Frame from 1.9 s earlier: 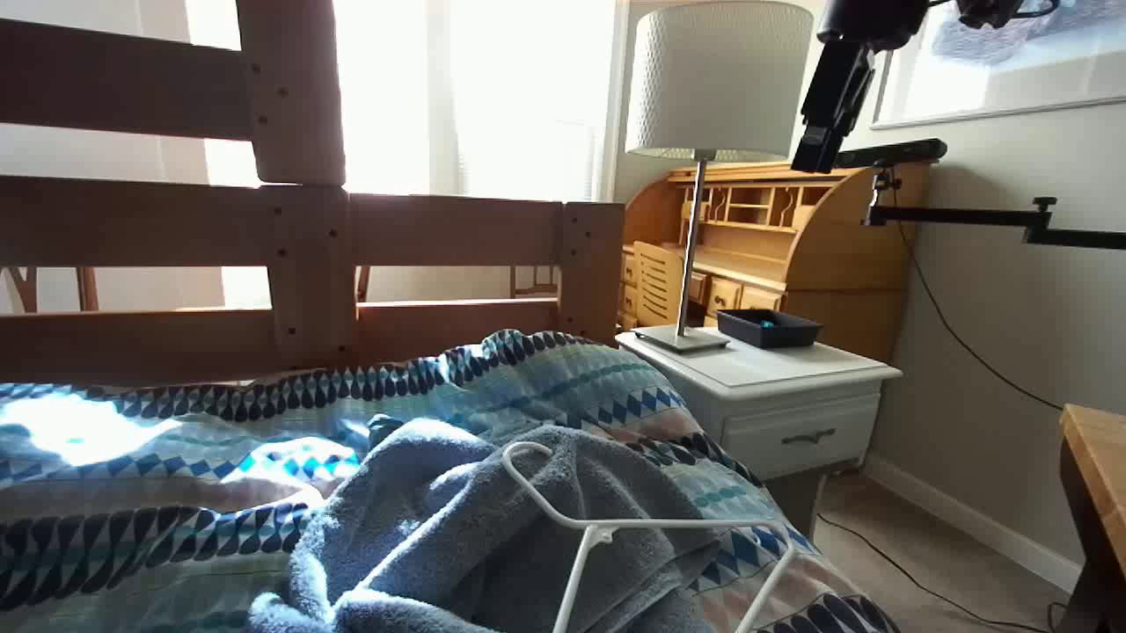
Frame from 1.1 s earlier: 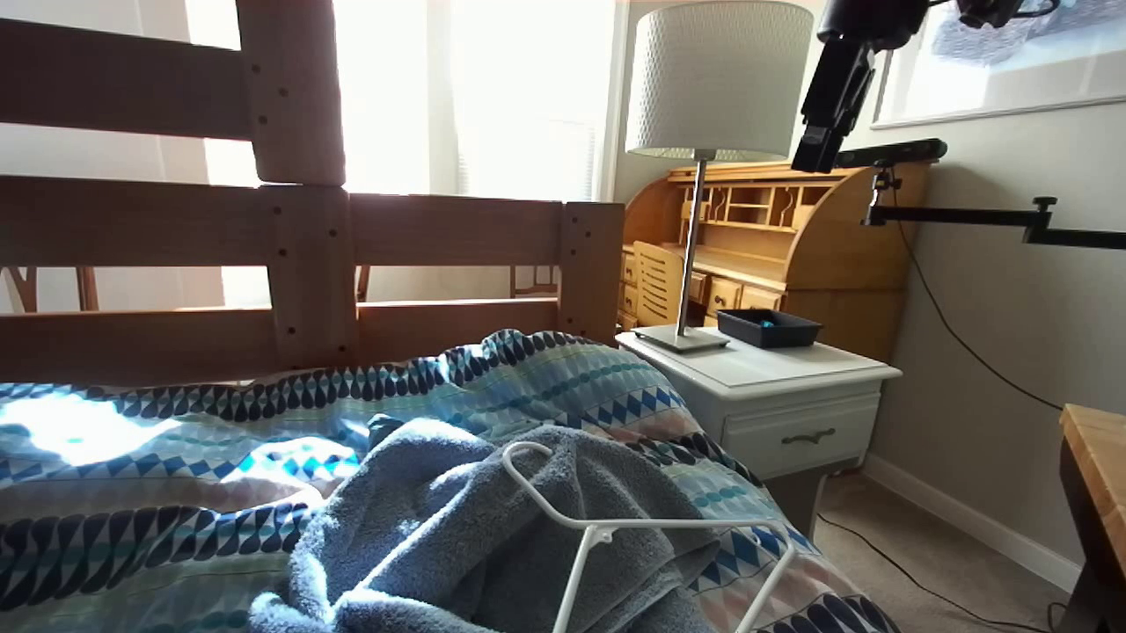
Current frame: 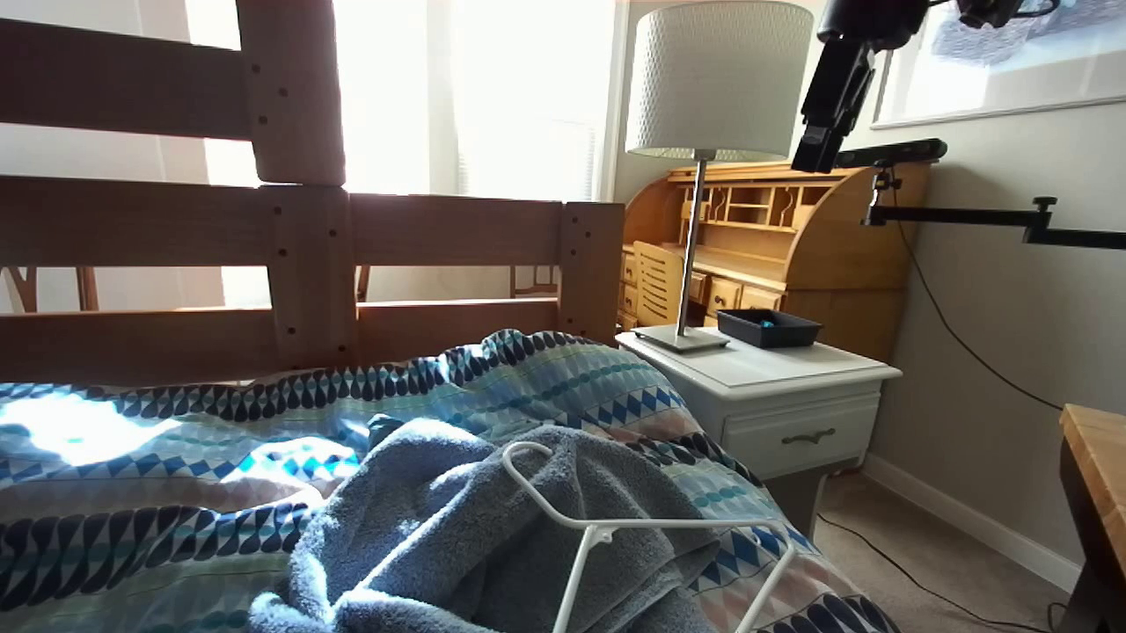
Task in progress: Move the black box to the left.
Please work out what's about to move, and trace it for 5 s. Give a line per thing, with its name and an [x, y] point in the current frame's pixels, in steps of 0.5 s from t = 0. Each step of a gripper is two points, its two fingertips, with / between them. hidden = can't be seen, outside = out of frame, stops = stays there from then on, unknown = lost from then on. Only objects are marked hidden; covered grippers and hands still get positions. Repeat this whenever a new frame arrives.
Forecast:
gripper: [821, 172]/[806, 171] [821, 172]/[806, 171] [812, 171]/[795, 173] [777, 182]/[744, 190] [793, 169]/[748, 183] [811, 159]/[761, 178] [804, 161]/[756, 179] [805, 160]/[758, 180] [806, 161]/[759, 180] [830, 181]/[783, 202] [841, 203]/[800, 225]

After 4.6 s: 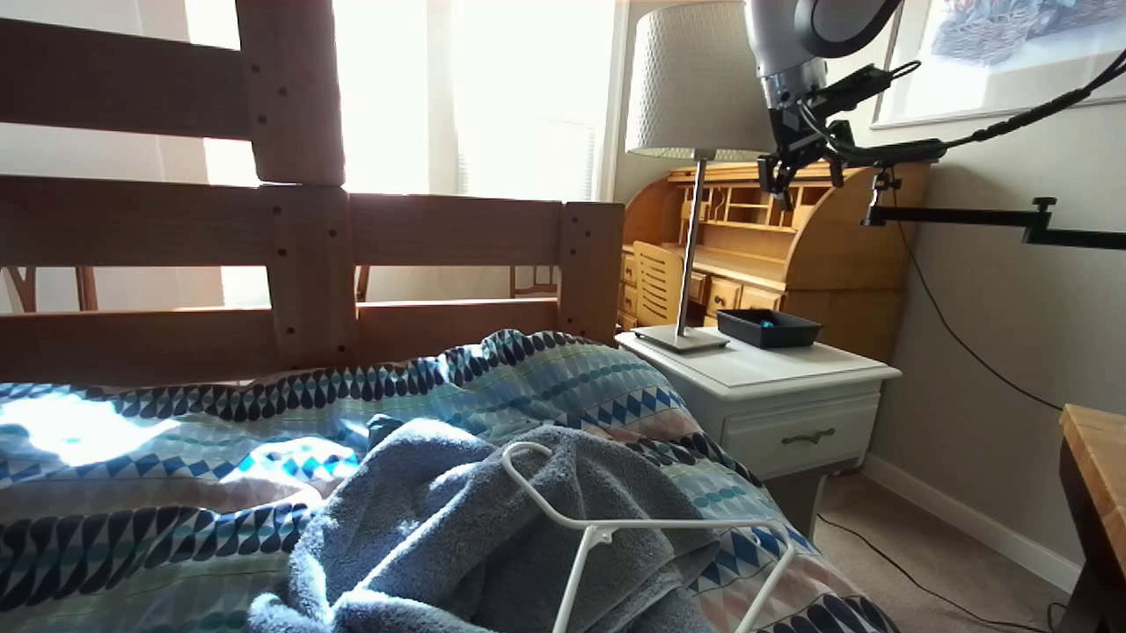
gripper: [835, 186]/[789, 208] [839, 207]/[799, 229] [835, 217]/[797, 236] [828, 210]/[790, 231] [838, 225]/[802, 243] [832, 249]/[798, 265] [825, 267]/[793, 282] [817, 284]/[784, 298] [814, 286]/[781, 300] [800, 292]/[770, 305] [790, 305]/[761, 316]

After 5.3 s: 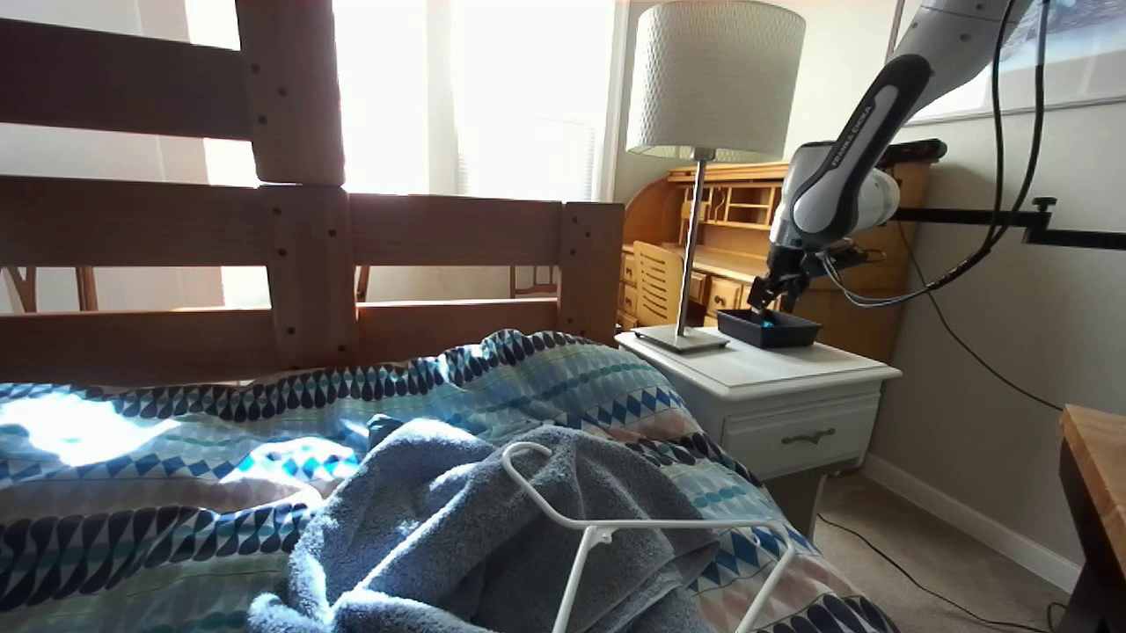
black plastic box: [769, 329] [769, 329] [769, 329] [776, 328] [785, 327] [789, 332] [793, 334] [792, 323] [783, 318] [766, 323] [755, 331]
gripper: [785, 310]/[758, 320] [777, 319]/[752, 328] [767, 331]/[754, 336] [765, 333]/[762, 334] [784, 328]/[781, 330] [792, 334]/[789, 336] [800, 336]/[797, 338] [798, 325]/[795, 328] [794, 326]/[790, 328] [776, 332]/[774, 334] [761, 342]/[758, 344]

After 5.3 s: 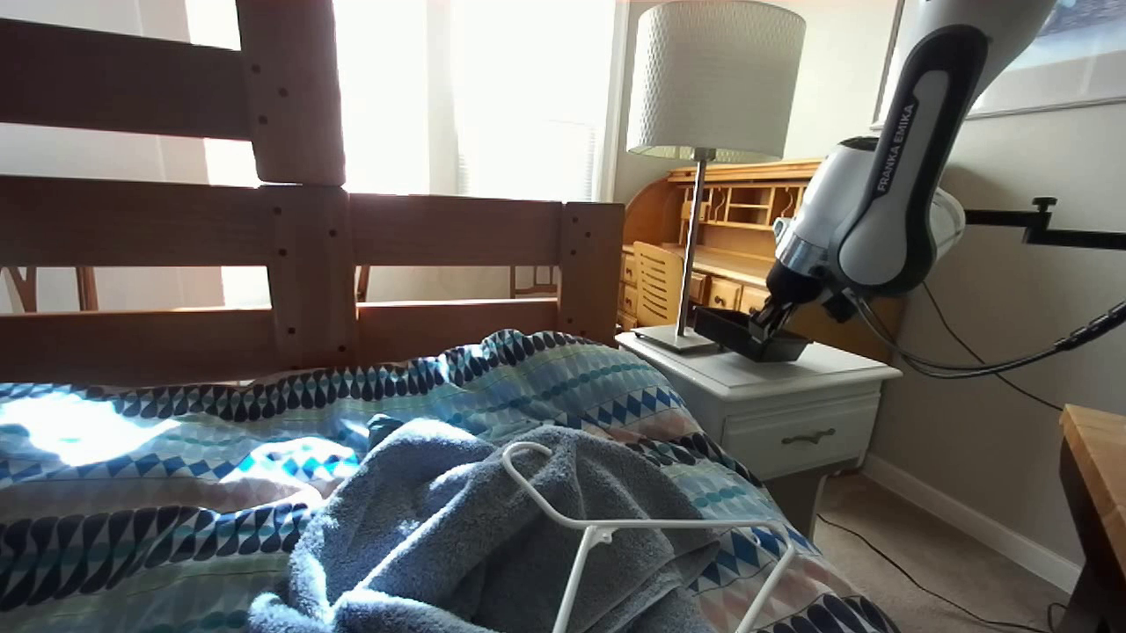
black plastic box: [749, 336] [753, 339] [750, 340] [747, 341] [742, 342] [734, 344] [718, 341] stops
gripper: [759, 344]/[756, 347] [757, 348]/[754, 351] [750, 350]/[747, 352] [748, 353]/[745, 355] [747, 355]/[743, 357] [733, 358]/[729, 360] [715, 350]/[711, 352] [715, 343]/[711, 346] [717, 349]/[713, 352] [719, 343]/[704, 352] [724, 332]/[692, 352]

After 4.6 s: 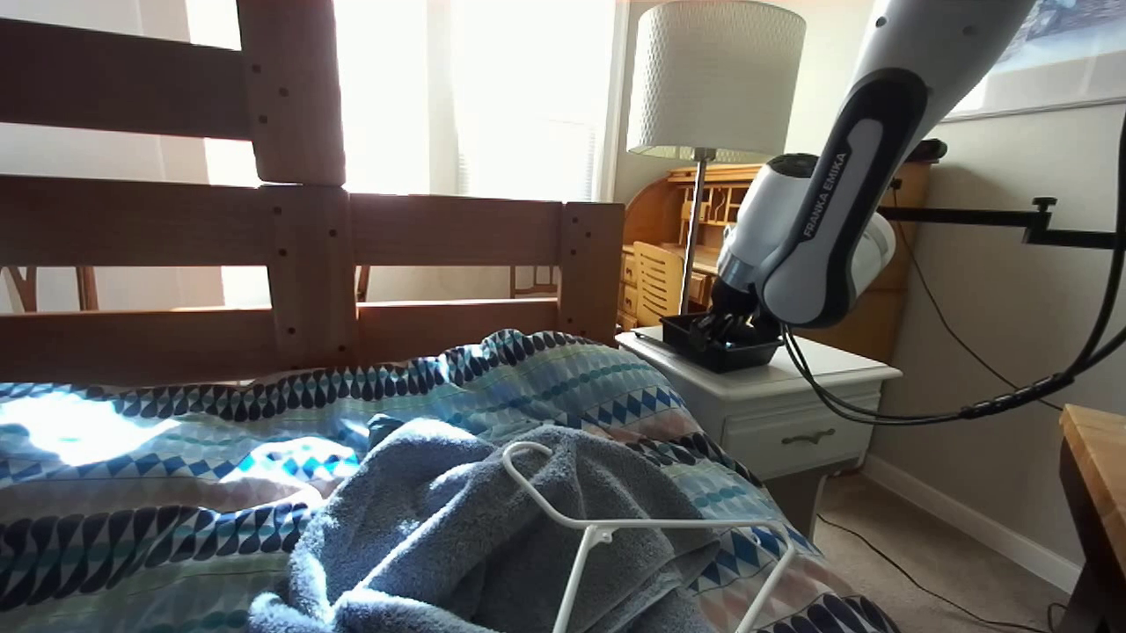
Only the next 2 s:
gripper: [720, 340]/[701, 352] [724, 329]/[690, 349] [731, 309]/[697, 328] [744, 287]/[708, 299] [731, 269]/[696, 269]

